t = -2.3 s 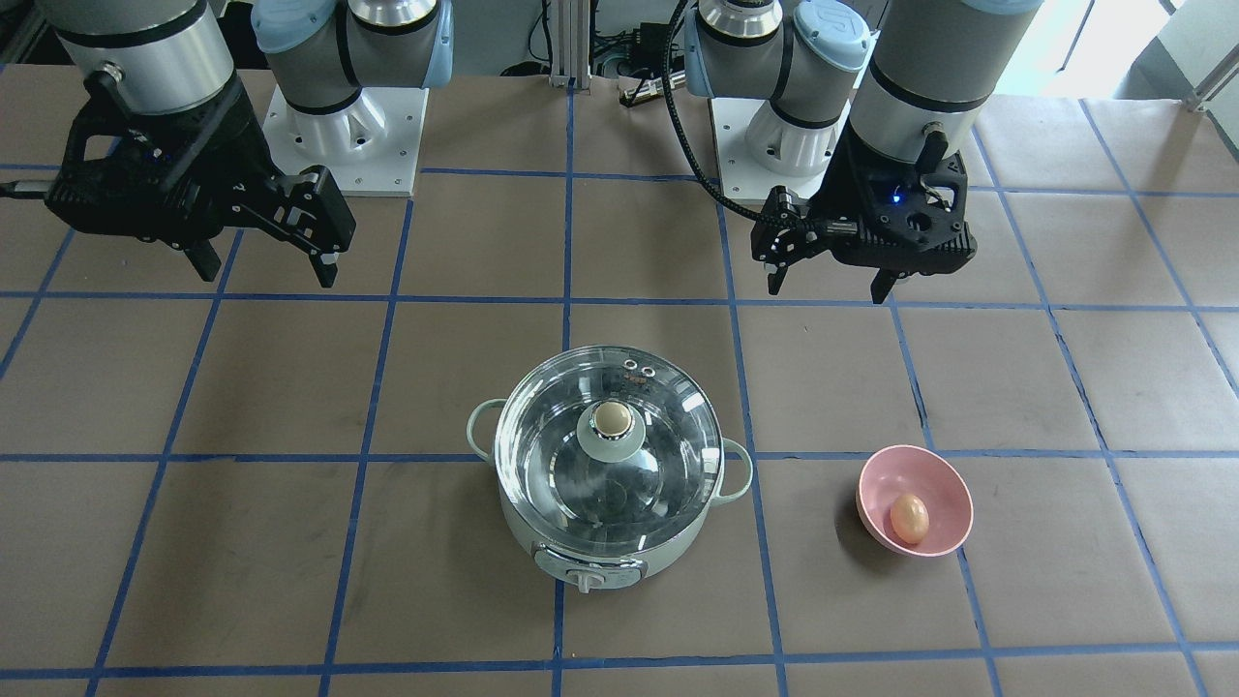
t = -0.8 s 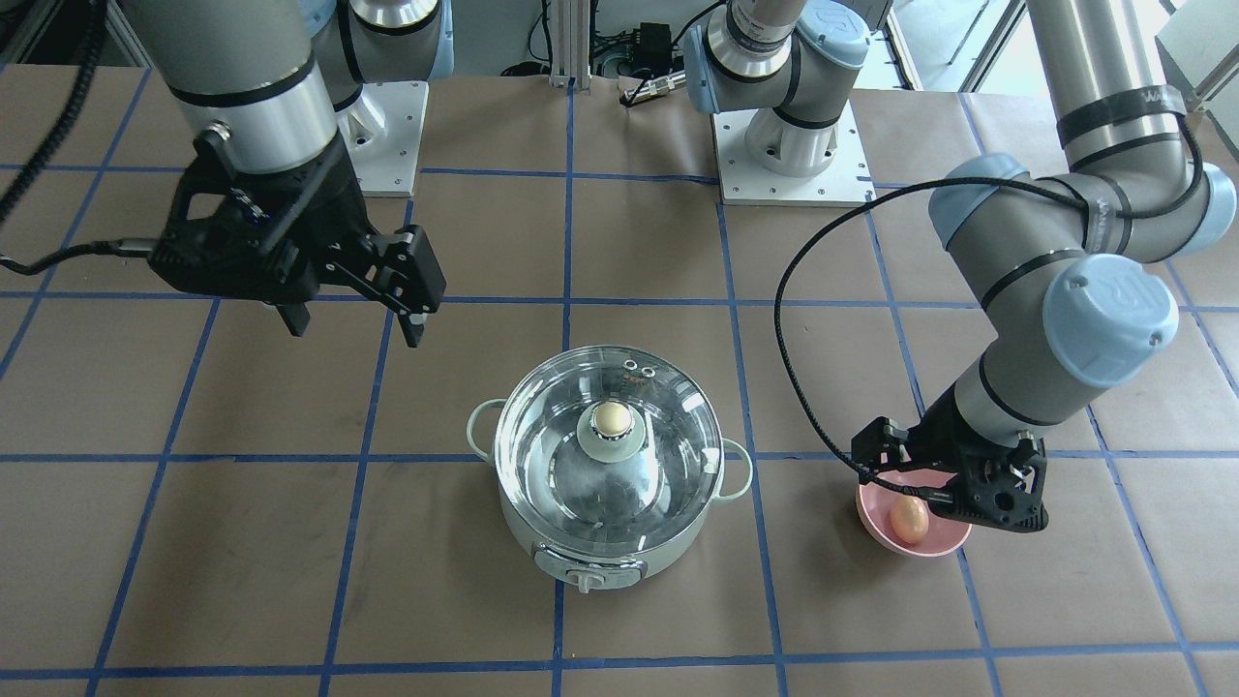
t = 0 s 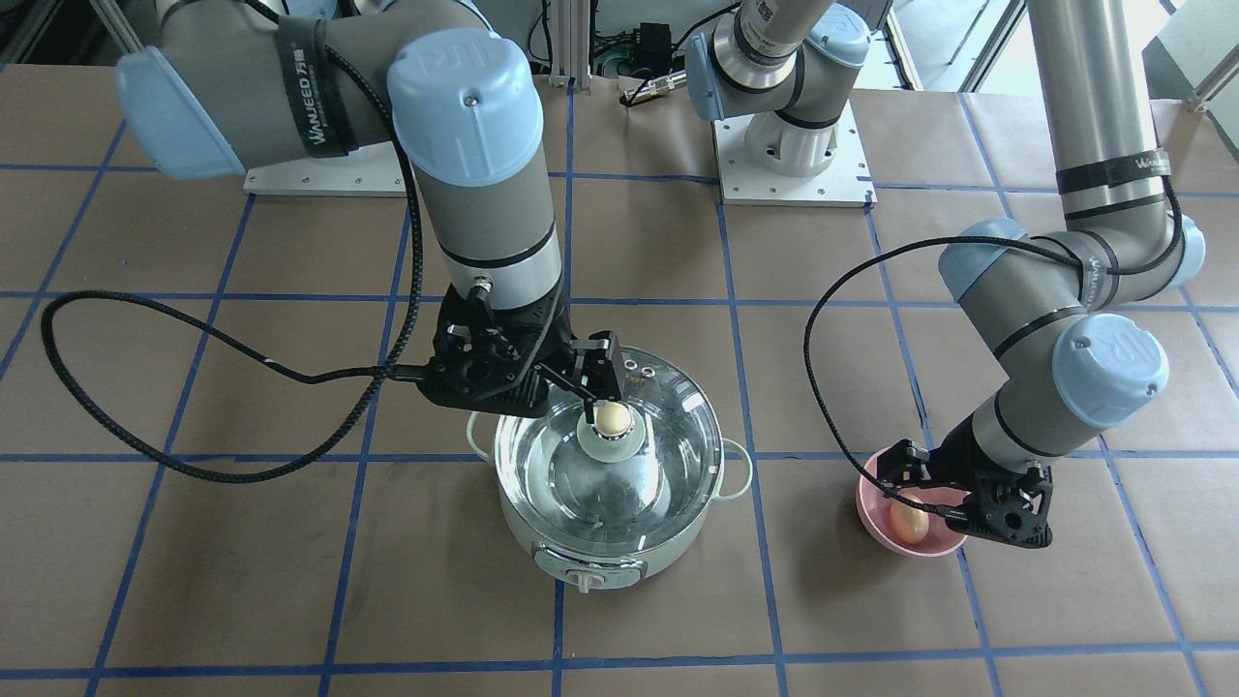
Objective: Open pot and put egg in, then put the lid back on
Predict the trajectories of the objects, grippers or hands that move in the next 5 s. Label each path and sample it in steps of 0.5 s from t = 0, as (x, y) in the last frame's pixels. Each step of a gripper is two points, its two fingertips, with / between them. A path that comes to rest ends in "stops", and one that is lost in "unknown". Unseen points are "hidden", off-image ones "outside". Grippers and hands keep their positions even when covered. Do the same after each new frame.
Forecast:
glass pot lid: (610, 445) (610, 445) (610, 445) (603, 438) (589, 423) (576, 407) (391, 371) (233, 340) (181, 327) (169, 322) (169, 321)
brown egg: (908, 517) (908, 517) (908, 517) (909, 517) (910, 517) (912, 517) (916, 518) (923, 482) (831, 444) (694, 413) (644, 436)
robot's left gripper: (960, 508)/(887, 492) (960, 514)/(889, 500) (957, 513)/(886, 502) (949, 509)/(880, 501) (943, 509)/(877, 502) (926, 510)/(888, 505) (926, 510)/(893, 506) (938, 473)/(902, 469) (885, 433)/(846, 429) (715, 403)/(674, 400) (635, 430)/(596, 427)
robot's right gripper: (584, 419)/(492, 406) (642, 425)/(556, 415) (649, 428)/(569, 420) (641, 425)/(583, 419) (636, 415)/(594, 412) (594, 363)/(548, 363) (394, 318)/(340, 321) (250, 287)/(192, 292) (195, 271)/(135, 277) stops

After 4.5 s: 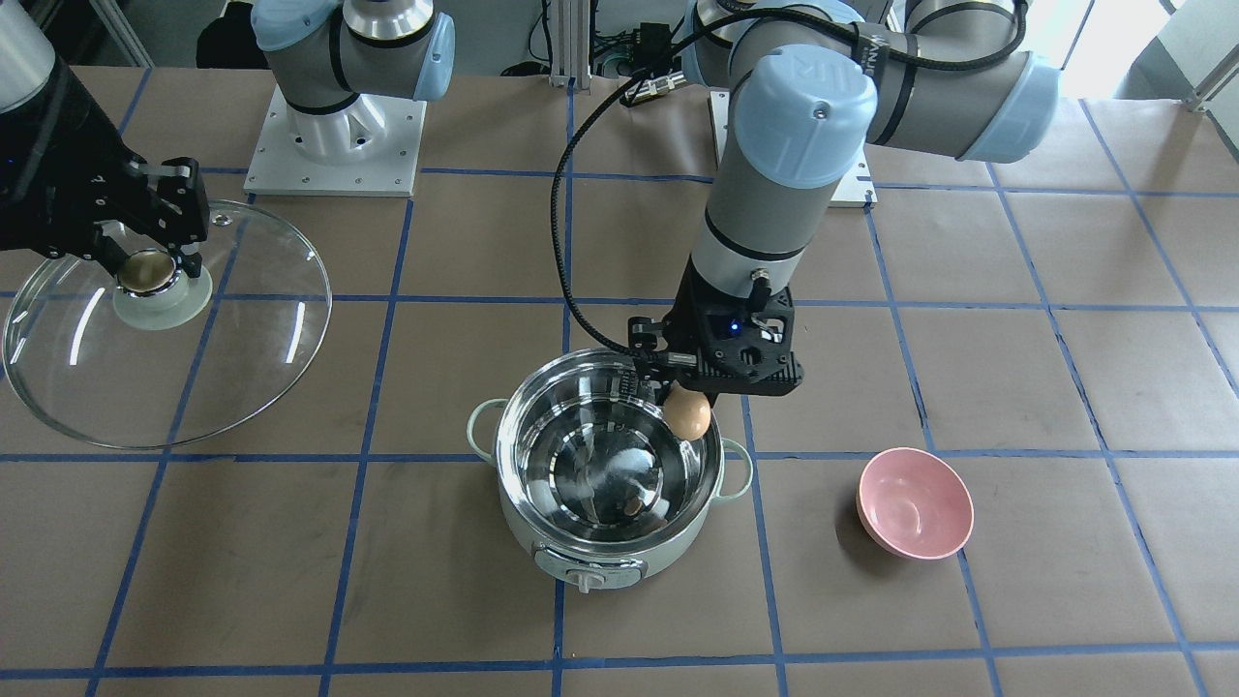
glass pot lid: (168, 321) (170, 321) (171, 321) (172, 321) (195, 326) (297, 347) (400, 368) (499, 398) (596, 432) (606, 438) (610, 443)
brown egg: (685, 410) (641, 438) (607, 460) stops
robot's left gripper: (706, 402)/(664, 400) (633, 431)/(594, 429) (624, 443)/(587, 441) (624, 445)/(586, 443) (645, 427)/(568, 422) (697, 319)/(611, 315) (844, 234)/(753, 234) (886, 232)/(791, 232) (893, 230)/(797, 230) (943, 230)/(845, 236) (938, 227)/(841, 232)
robot's right gripper: (196, 270)/(137, 276) (197, 269)/(138, 275) (199, 269)/(140, 275) (199, 269)/(140, 275) (200, 267)/(141, 273) (255, 266)/(198, 273) (402, 308)/(349, 312) (555, 361)/(507, 361) (624, 392)/(579, 391) (635, 404)/(591, 403) (634, 404)/(592, 404)

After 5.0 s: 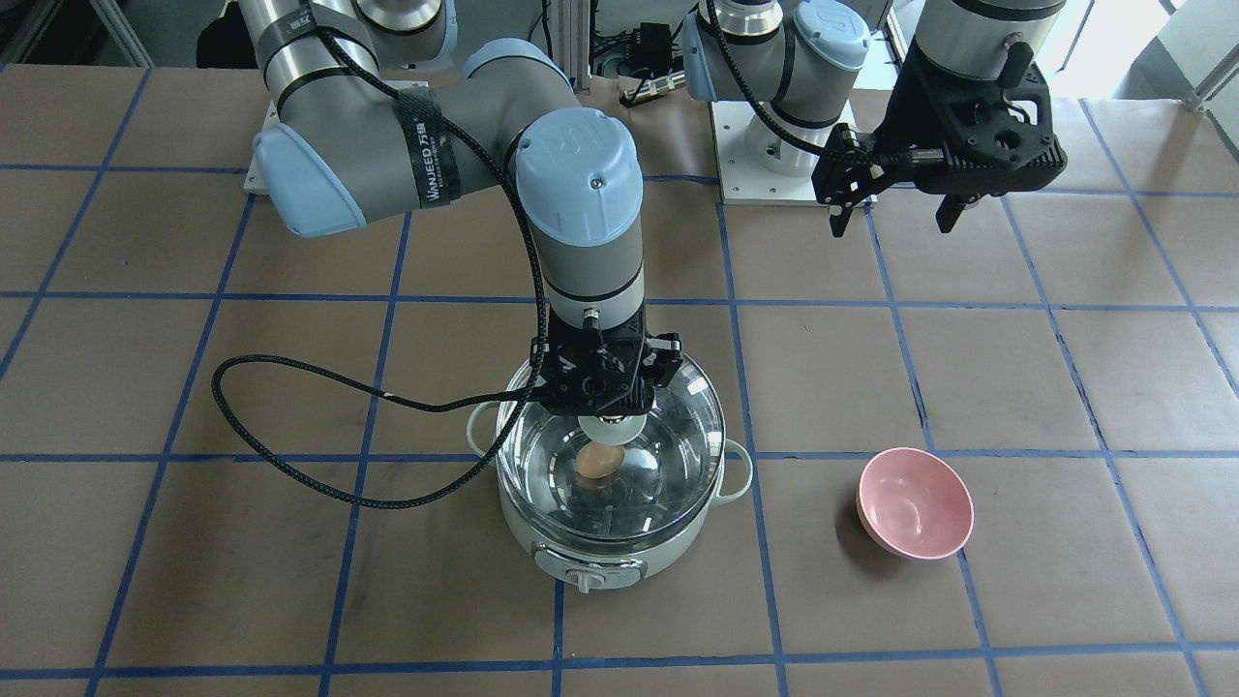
robot's right gripper: (634, 404)/(592, 404) (634, 405)/(591, 405) (634, 405)/(592, 406) (633, 406)/(591, 407) (631, 408)/(589, 411) (630, 415)/(588, 419) (629, 417)/(585, 421) (643, 384)/(558, 390) (532, 297)/(435, 292) (357, 309)/(250, 306) (261, 318)/(150, 316)

